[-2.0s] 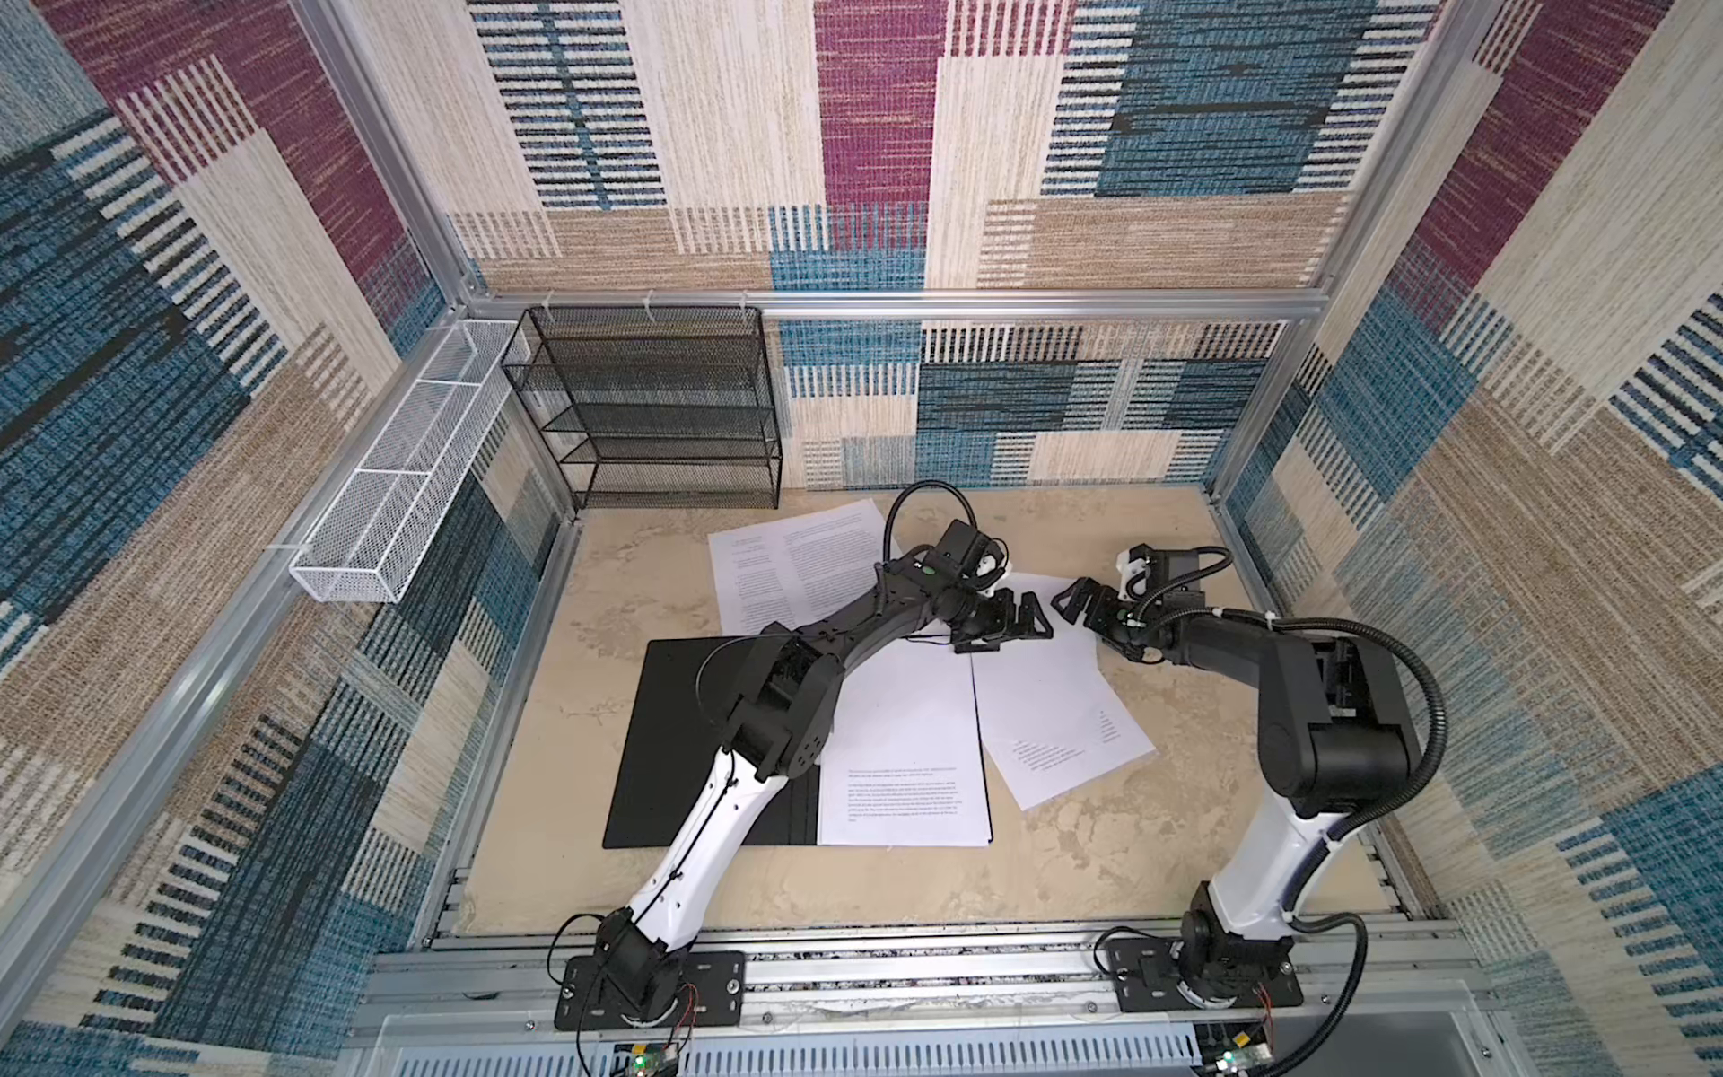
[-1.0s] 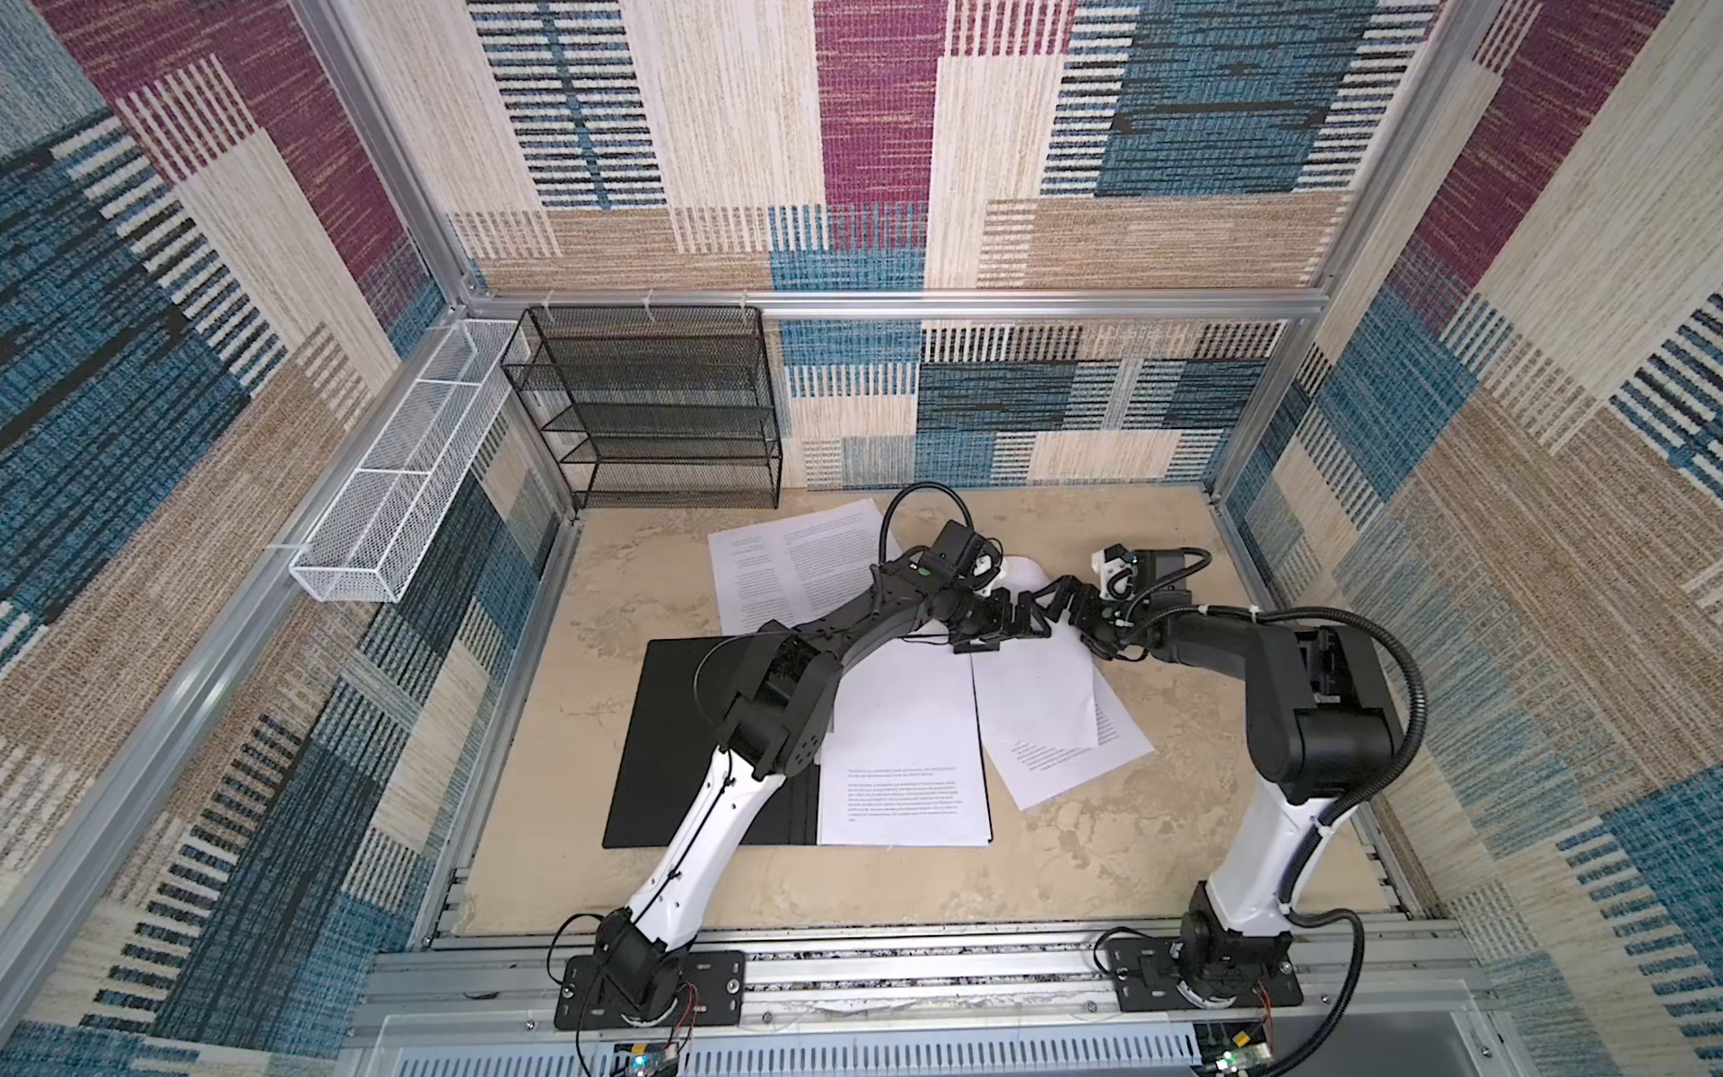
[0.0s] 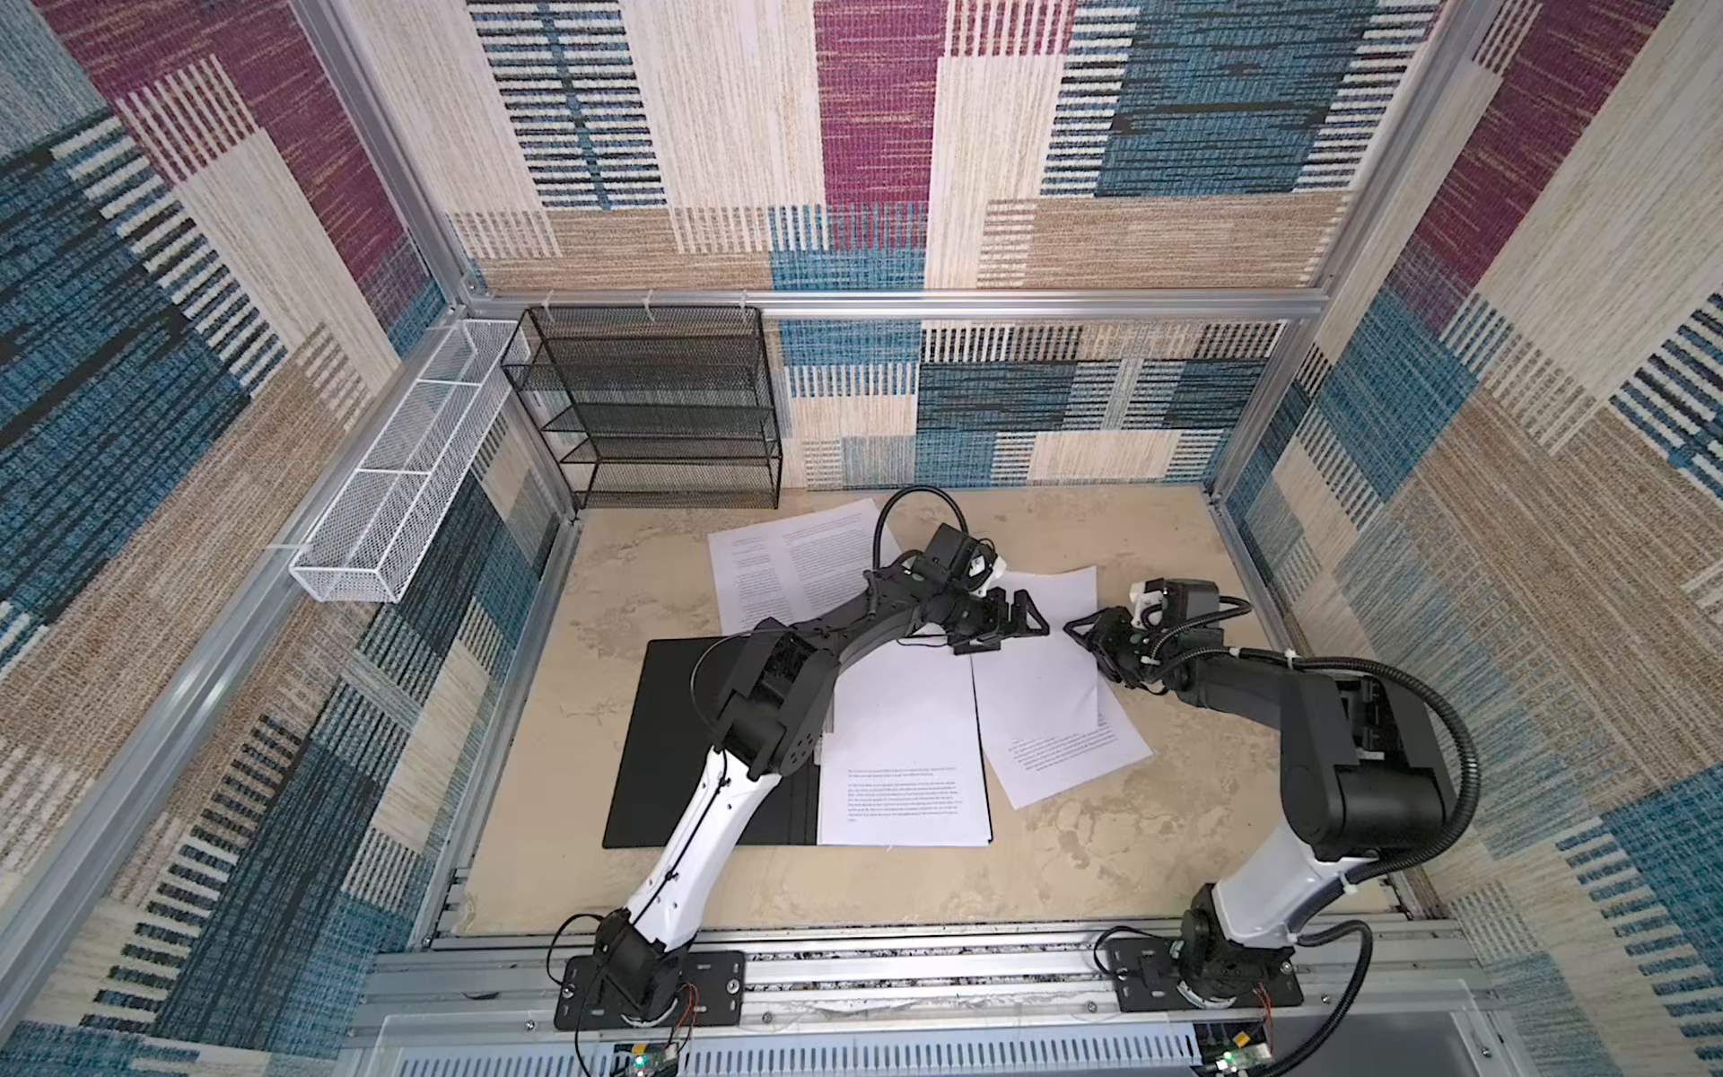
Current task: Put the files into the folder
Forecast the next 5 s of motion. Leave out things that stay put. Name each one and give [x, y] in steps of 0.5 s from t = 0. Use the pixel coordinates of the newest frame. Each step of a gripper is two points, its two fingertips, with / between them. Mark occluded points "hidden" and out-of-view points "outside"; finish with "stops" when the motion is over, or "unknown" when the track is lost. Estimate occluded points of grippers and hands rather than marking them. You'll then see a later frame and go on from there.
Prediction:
blank white paper sheet: [1028, 654] [1027, 645] [1018, 598] [967, 619] [936, 692] [909, 724] [900, 734] stops
robot's left gripper: [1001, 644]/[1046, 631] [1009, 636]/[1056, 618] [955, 579]/[1004, 556] [755, 719]/[802, 678] [755, 736]/[797, 692] [758, 733]/[798, 689] [762, 730]/[799, 685] [762, 730]/[799, 684] [762, 730]/[798, 684] [747, 723]/[787, 676] [844, 673]/[897, 652]
robot's right gripper: [1067, 626]/[1079, 644] [1081, 635]/[1082, 636] [1088, 568]/[1089, 569] [965, 570]/[966, 571] [982, 673]/[982, 673] [961, 700]/[962, 700] [953, 706]/[954, 707] [949, 711]/[950, 712] [933, 696]/[966, 722] [1007, 631]/[1052, 661] [1050, 654]/[1099, 685]

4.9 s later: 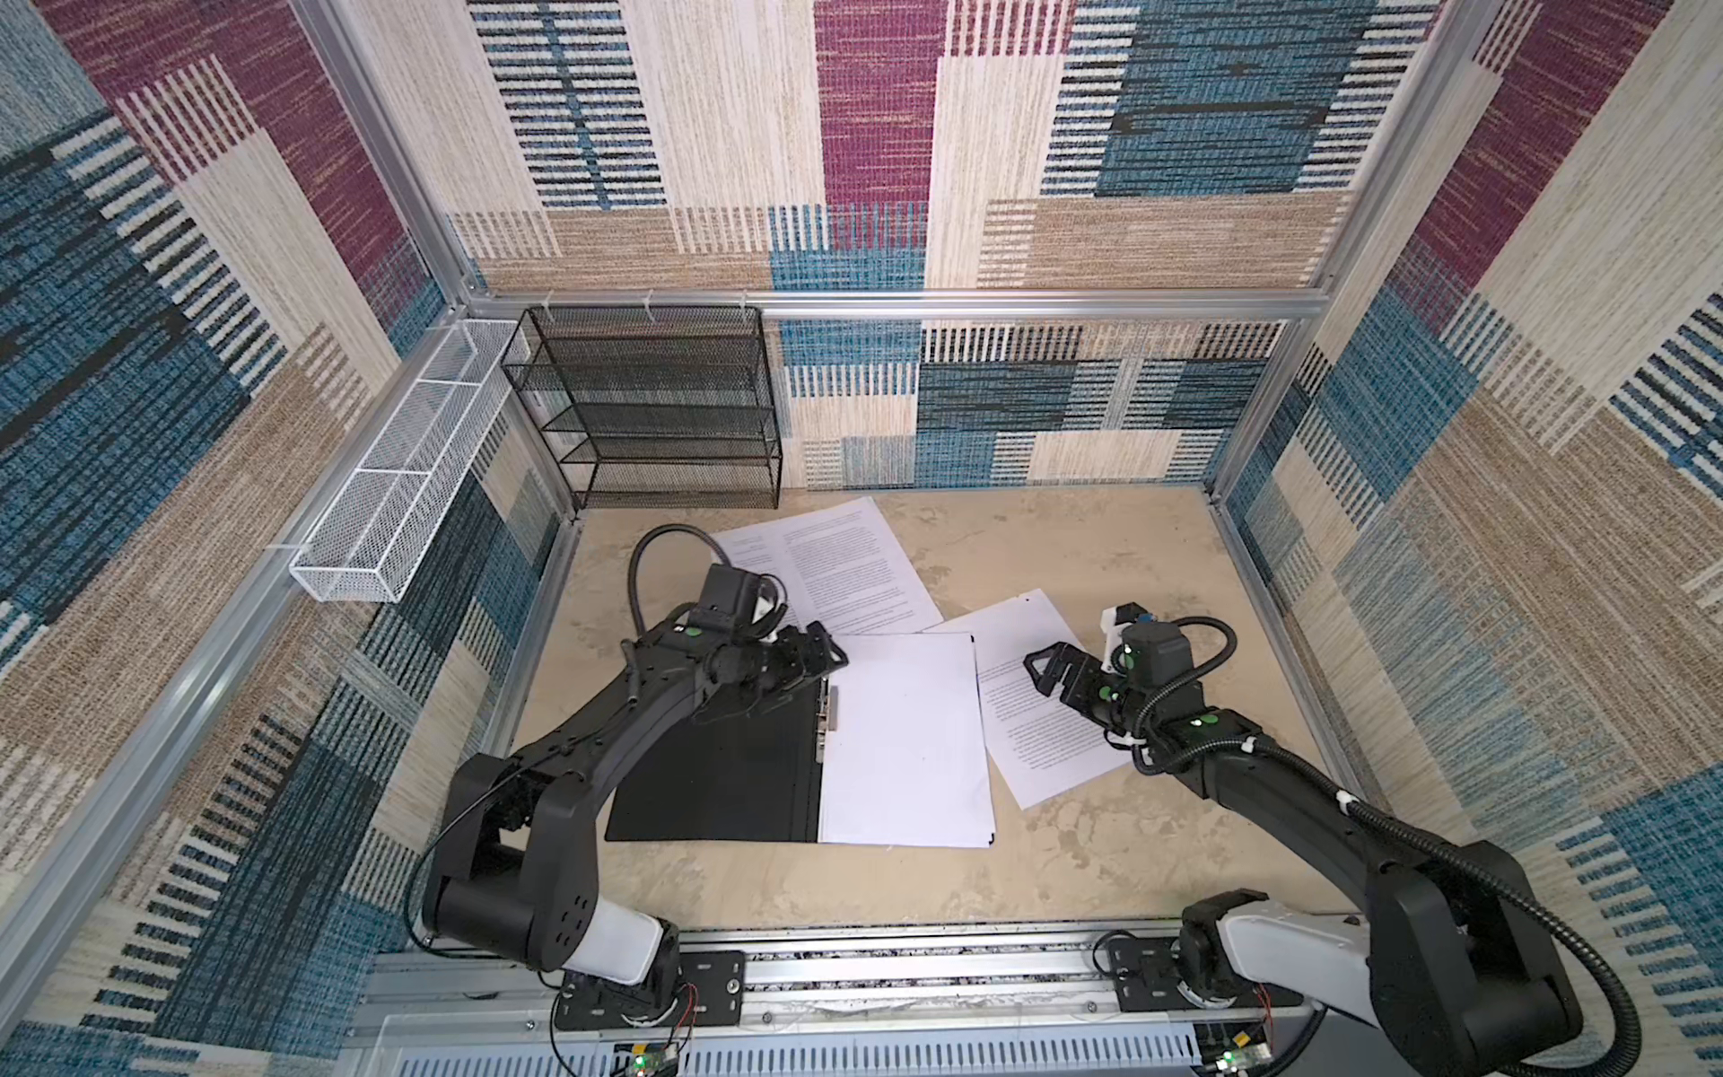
robot's left gripper: [799, 685]/[849, 655] [1009, 678]/[1065, 673] [1033, 704]/[1087, 699] [1024, 705]/[1077, 706] [1018, 709]/[1070, 714] stops
robot's right gripper: [1029, 659]/[1078, 687] [1105, 665]/[1150, 708] [1099, 684]/[1137, 727] [1086, 701]/[1116, 745] [1105, 648]/[1144, 689] [1062, 642]/[1098, 673] [1051, 663]/[1078, 702] [1066, 684]/[1094, 729] [1100, 694]/[1141, 741] [1079, 692]/[1115, 734] [1054, 668]/[1073, 710]

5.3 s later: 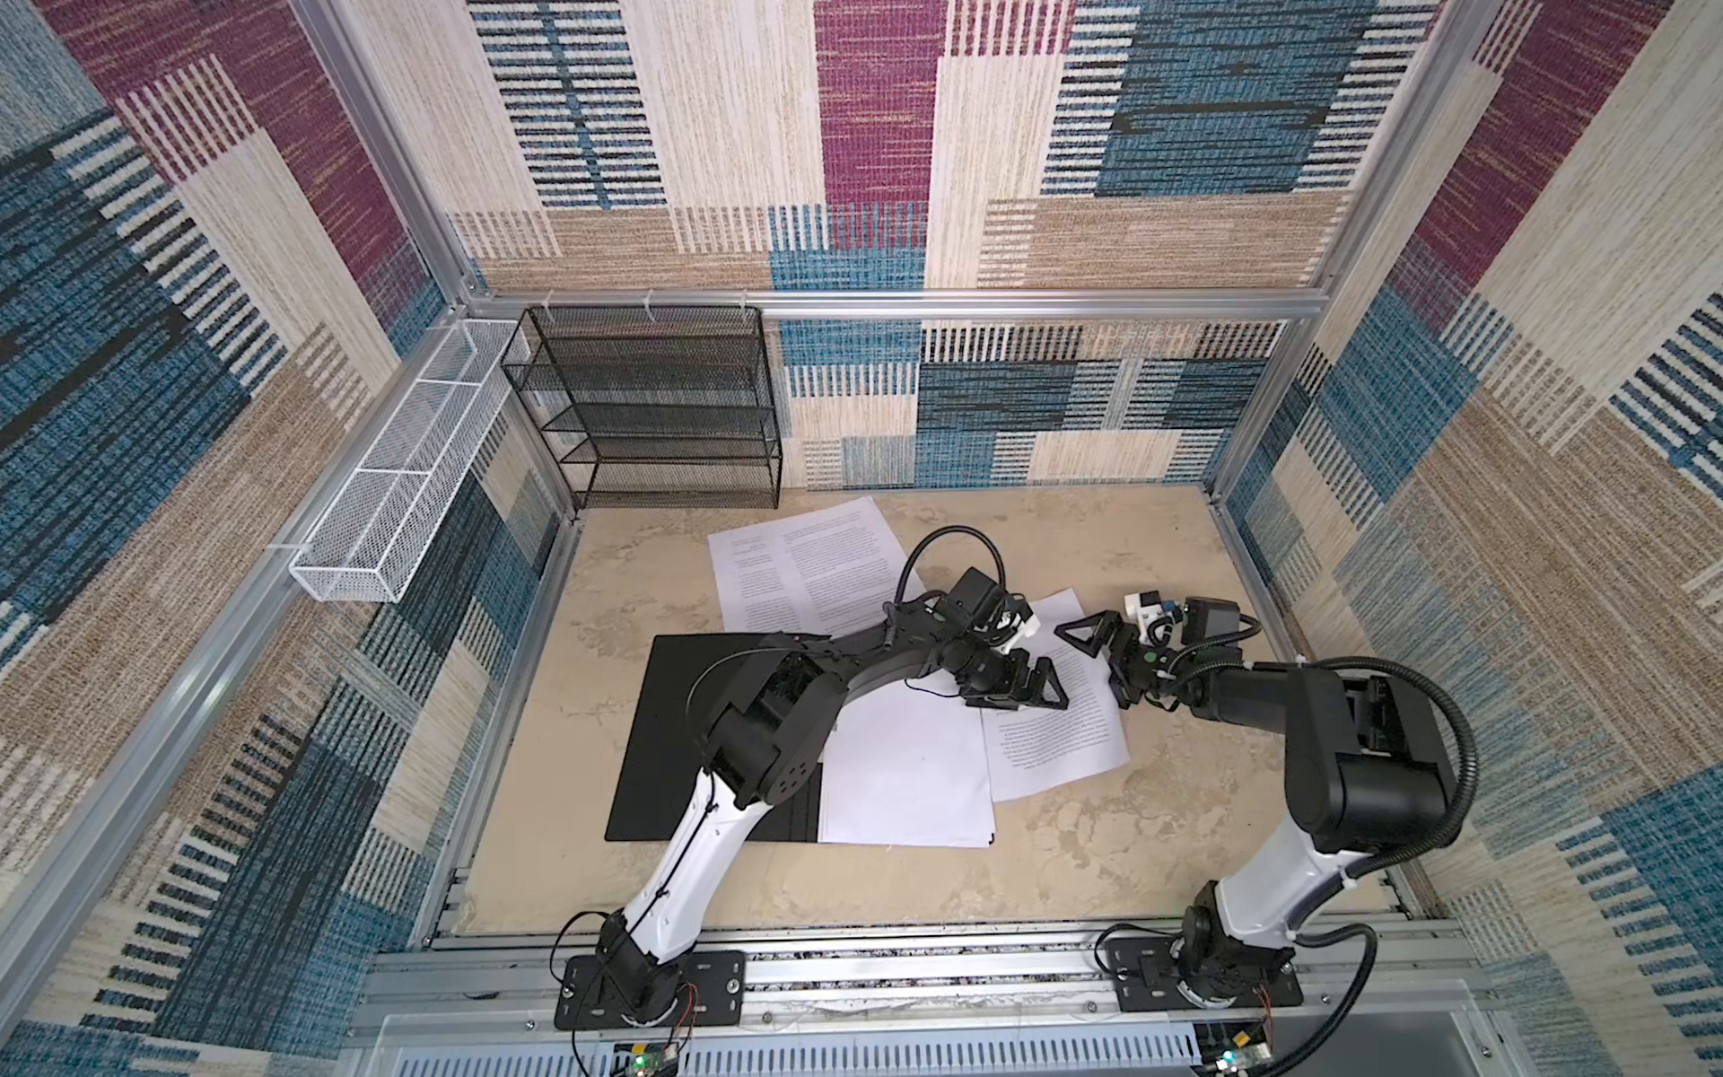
printed paper sheet: [1037, 692] [1039, 692] [1039, 692] [1041, 688] [1059, 644] [995, 624] [939, 683] [930, 726] [910, 730] stops
robot's left gripper: [1018, 711]/[1064, 711] [1018, 711]/[1063, 711] [1019, 711]/[1064, 710] [1027, 703]/[1077, 704] [905, 644]/[960, 639] [762, 746]/[811, 711] [768, 741]/[813, 703] [777, 735]/[818, 697] stops
robot's right gripper: [1057, 630]/[1077, 668] [1066, 642]/[1092, 672] [1081, 665]/[1092, 675] [1088, 676]/[1089, 677] [1112, 607]/[1113, 607] [971, 586]/[972, 587] [987, 664]/[987, 665] [971, 708]/[972, 709] [963, 707]/[964, 707] [950, 708]/[951, 709] [938, 707]/[950, 716]

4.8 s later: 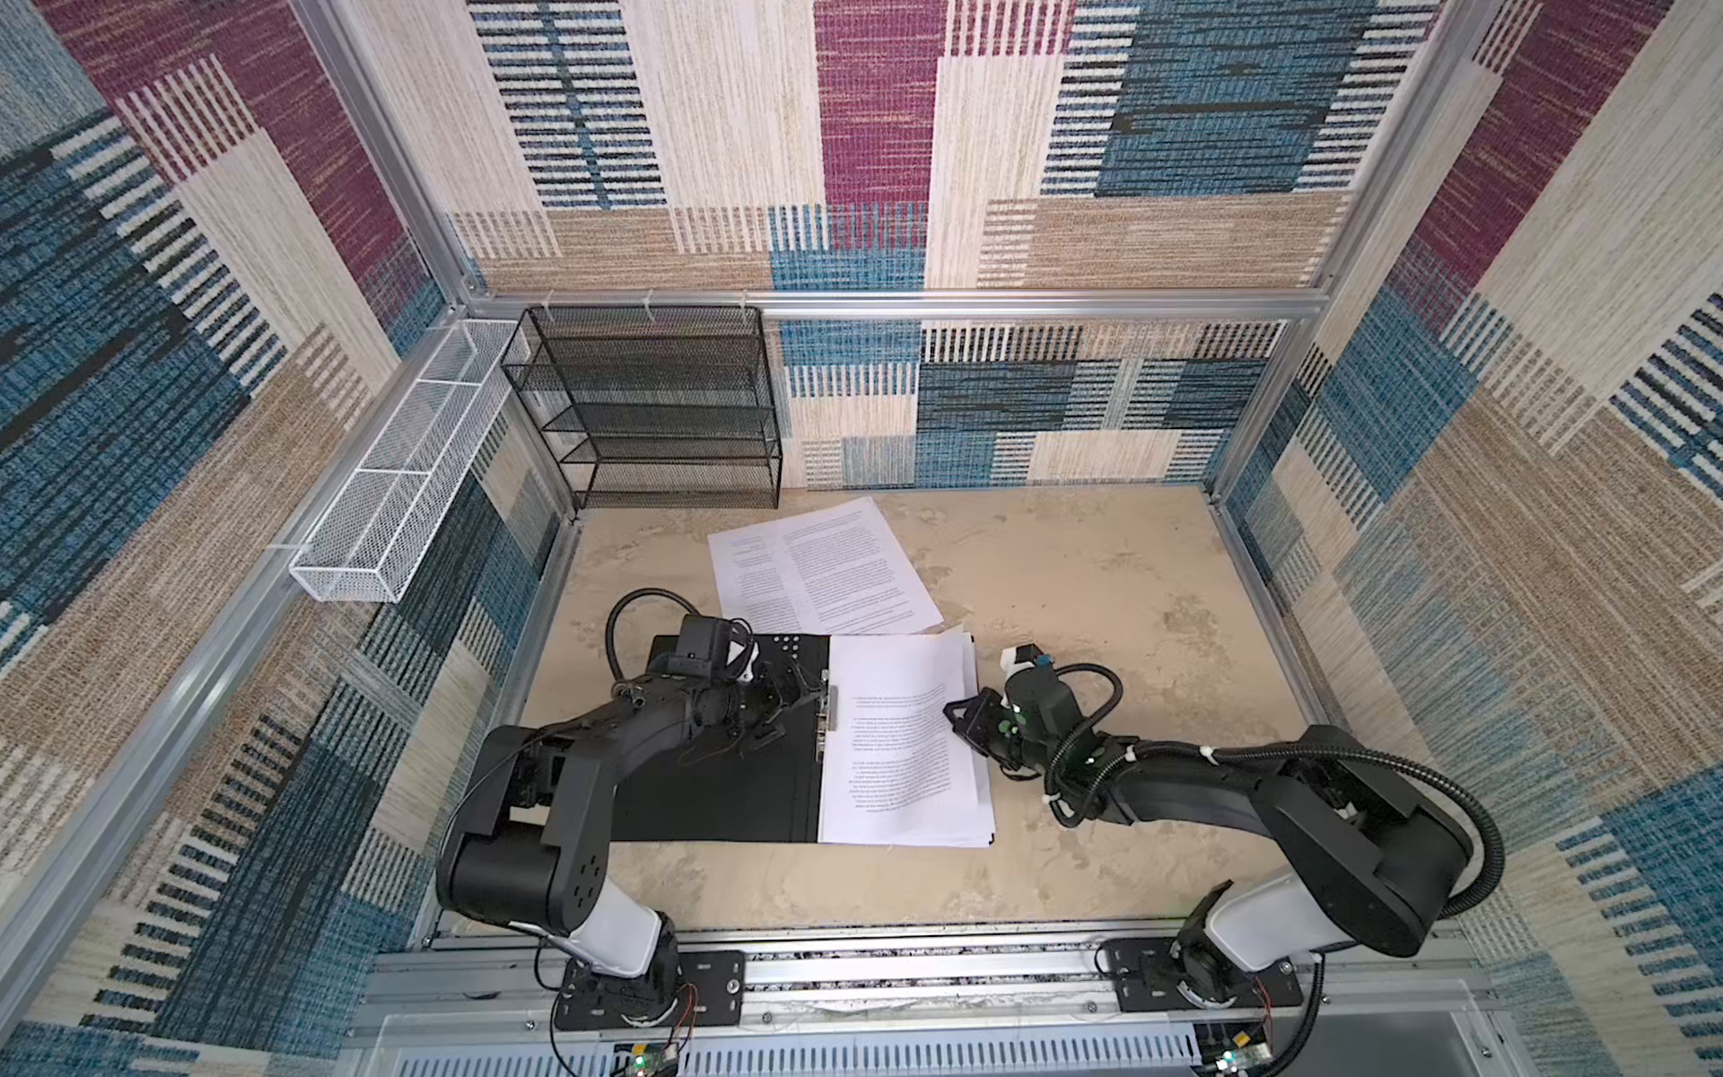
printed paper sheet: [899, 735] [905, 738] [905, 738] [925, 744] [944, 753] stops
open black folder: [805, 738] [805, 738] [805, 738] [824, 752] [840, 769] stops
robot's left gripper: [785, 731]/[824, 694] [787, 730]/[826, 693] [791, 729]/[828, 692] [836, 739]/[876, 711] [832, 714]/[881, 687] [809, 605]/[853, 572] stops
robot's right gripper: [946, 709]/[947, 710] [925, 691]/[966, 725] [950, 701]/[1000, 733] [967, 649]/[1017, 678] [943, 593]/[994, 610] [892, 571]/[938, 577] [882, 580]/[925, 585] [870, 579]/[906, 586] [868, 554]/[891, 567] [863, 538]/[882, 544] [872, 543]/[888, 547]

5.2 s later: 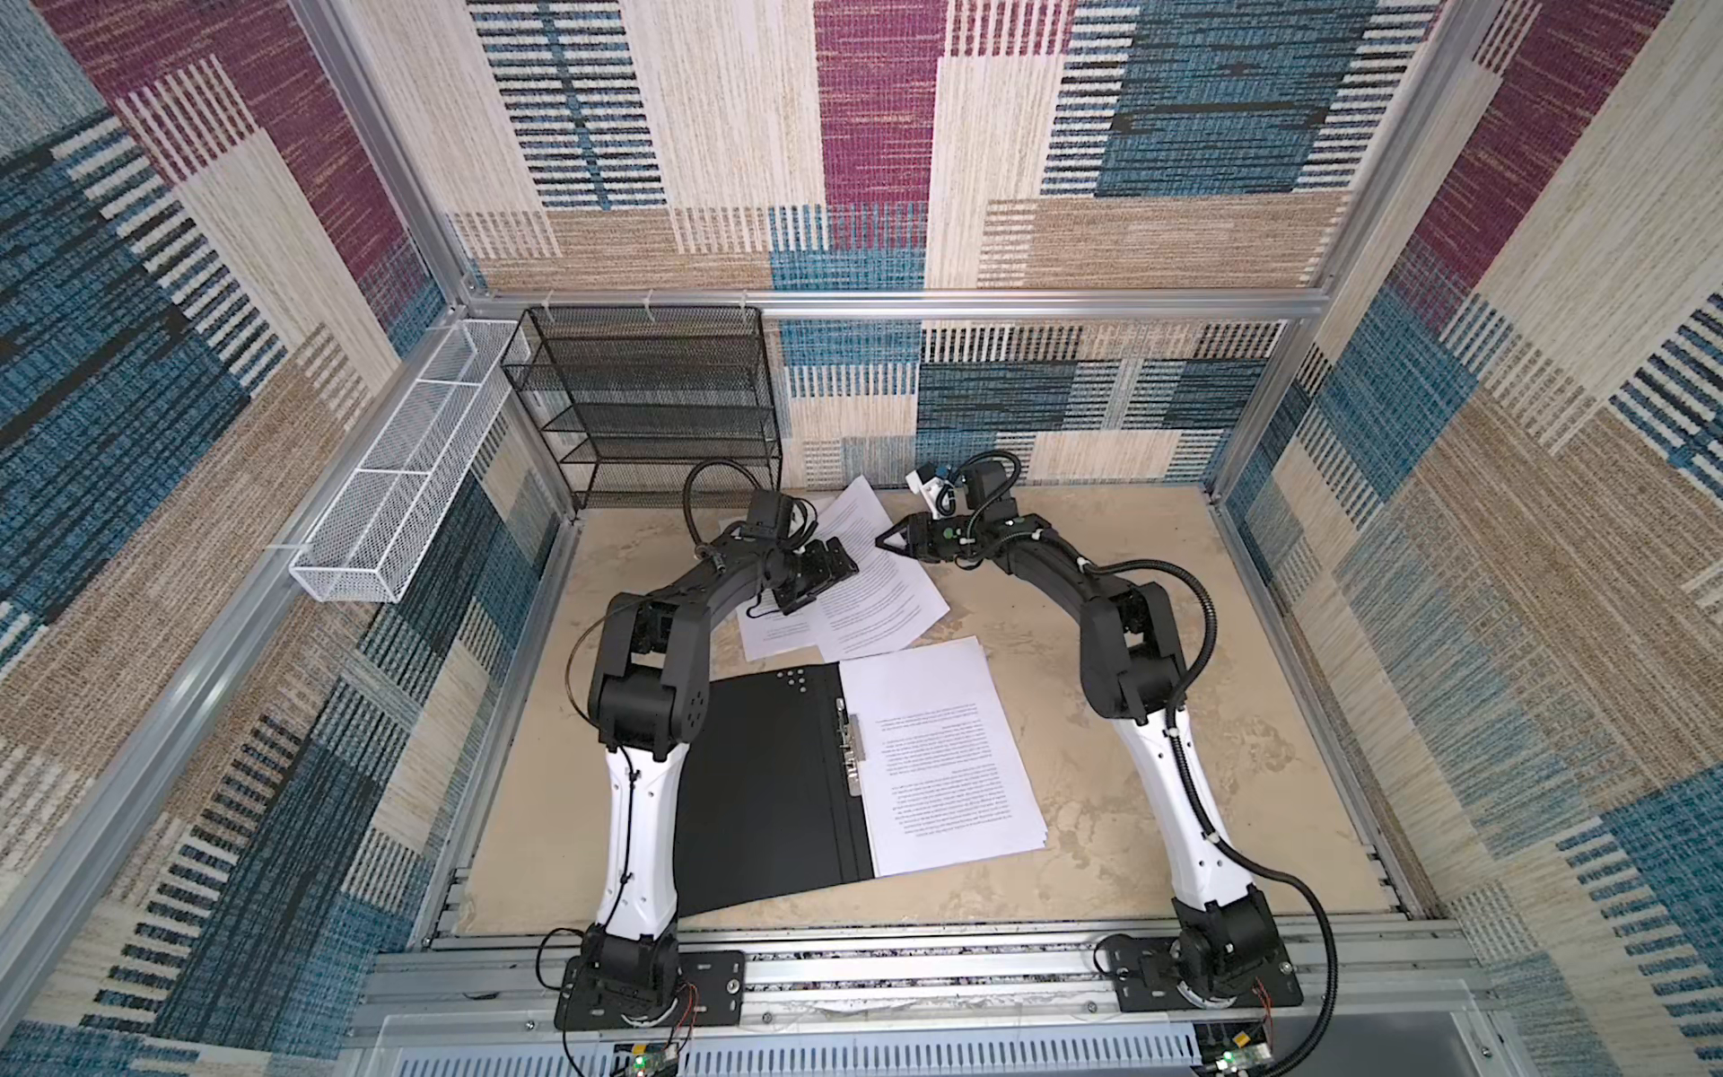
printed paper sheet: [856, 576] [861, 571] [899, 520] [933, 569] [930, 666] [948, 733] [953, 740] [948, 742] stops
robot's left gripper: [818, 592]/[857, 568] [833, 589]/[872, 560] [790, 650]/[837, 620] [771, 742]/[819, 709] [780, 729]/[825, 696] stops
robot's right gripper: [876, 540]/[887, 543] [888, 535]/[889, 536] [915, 479]/[915, 479] [943, 567]/[944, 568] [955, 636]/[956, 636] [995, 697]/[996, 697] [997, 710]/[998, 710] [988, 715]/[988, 716] stops

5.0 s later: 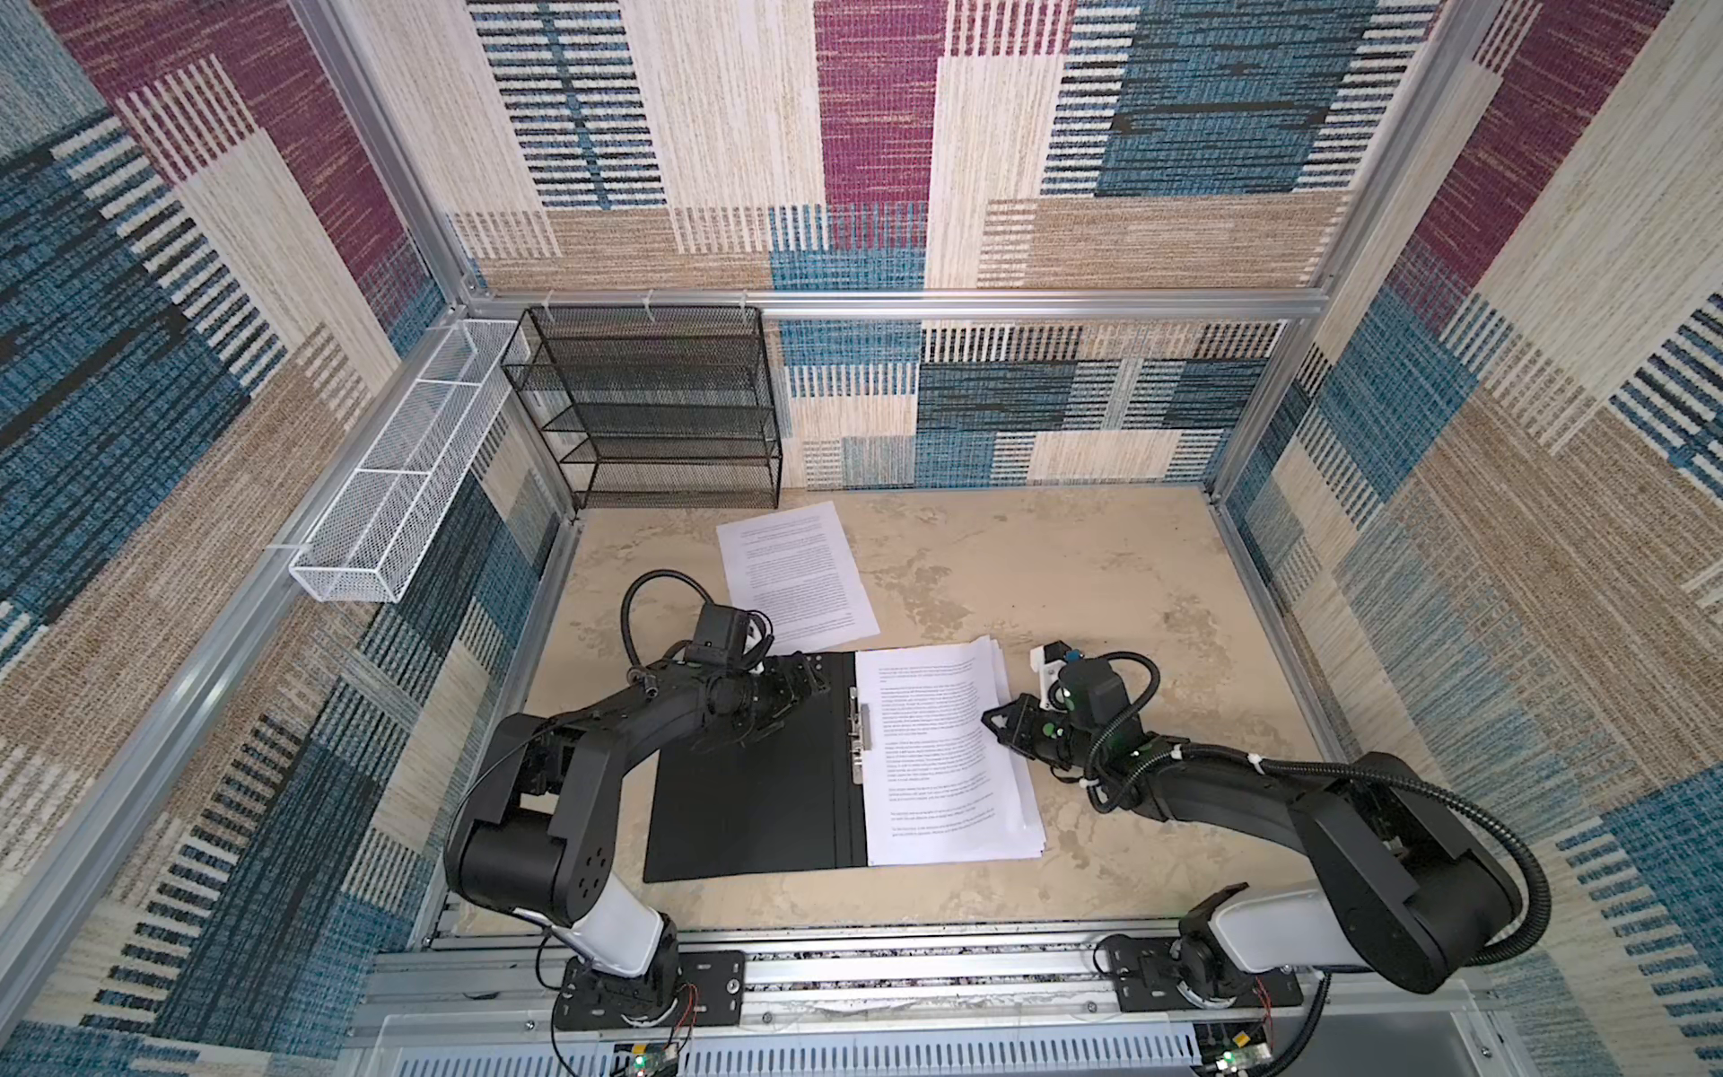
printed paper sheet: [794, 582] [794, 582] [794, 582] [794, 582] [795, 580] [806, 572] [839, 567] [852, 570] [875, 575] stops
robot's left gripper: [784, 723]/[828, 691] [785, 722]/[828, 691] [787, 718]/[830, 687] [779, 657]/[825, 624] [757, 590]/[800, 560] [784, 585]/[826, 561] [830, 588]/[873, 570] [837, 597]/[879, 579] [851, 596]/[891, 578] stops
robot's right gripper: [983, 718]/[984, 718] [980, 720]/[986, 723] [982, 689]/[1022, 709] [939, 619]/[989, 633] [891, 584]/[935, 592] [906, 582]/[947, 593] [902, 551]/[940, 558] [896, 566]/[931, 571] [910, 609]/[942, 617] [931, 557]/[969, 568] [910, 565]/[946, 573]

